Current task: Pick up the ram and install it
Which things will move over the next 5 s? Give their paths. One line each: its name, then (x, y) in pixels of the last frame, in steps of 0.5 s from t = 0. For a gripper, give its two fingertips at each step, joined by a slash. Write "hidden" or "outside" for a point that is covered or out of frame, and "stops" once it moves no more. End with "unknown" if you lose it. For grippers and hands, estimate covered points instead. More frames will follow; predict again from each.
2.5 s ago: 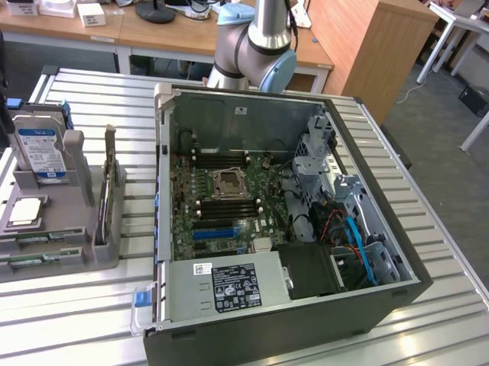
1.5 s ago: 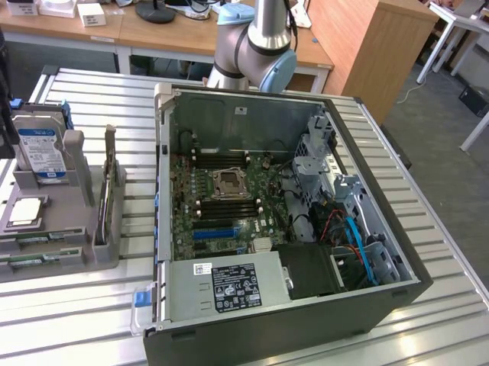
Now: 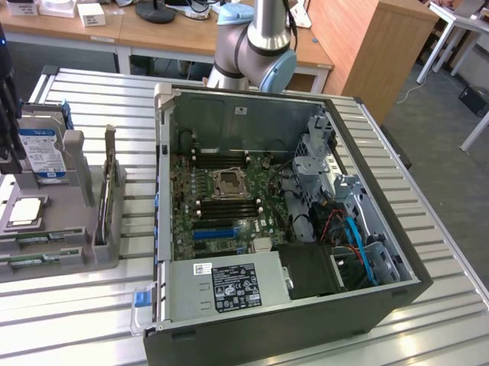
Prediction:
black robot gripper: (13, 172)/(20, 158) (15, 177)/(21, 163) (16, 182)/(23, 167) (18, 186)/(25, 172) (20, 189)/(27, 174) (21, 191)/(28, 176) (21, 191)/(28, 177) (20, 193)/(27, 179) (19, 196)/(26, 181) (18, 200)/(25, 185) (16, 204)/(23, 188)

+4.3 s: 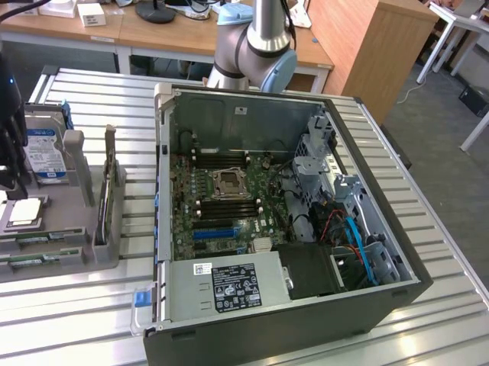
black robot gripper: (18, 198)/(25, 183) (17, 202)/(24, 187) (15, 206)/(22, 191) (13, 209)/(21, 193) (14, 211)/(21, 195) (15, 213)/(22, 197) (15, 217)/(23, 201) (15, 222)/(23, 205) (16, 226)/(23, 209) (16, 230)/(24, 213) (17, 233)/(25, 216)

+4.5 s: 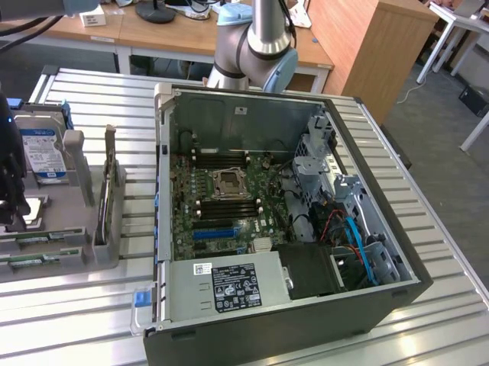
black robot gripper: (16, 230)/(24, 213) (17, 233)/(25, 216) (18, 236)/(26, 219) (20, 239)/(27, 222) (20, 241)/(27, 224) (20, 244)/(27, 226) (21, 245)/(28, 228) (22, 247)/(29, 229) (23, 248)/(30, 231) stops

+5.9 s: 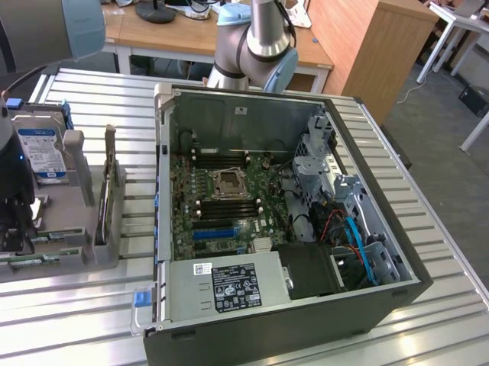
black robot gripper: (24, 253)/(31, 236) (25, 255)/(32, 238) (26, 257)/(33, 241) (27, 259)/(34, 243) (28, 261)/(35, 245) (28, 262)/(35, 246) (32, 261)/(38, 245) (35, 261)/(41, 245) (37, 261)/(43, 245) (39, 261)/(45, 245) (41, 262)/(47, 246)

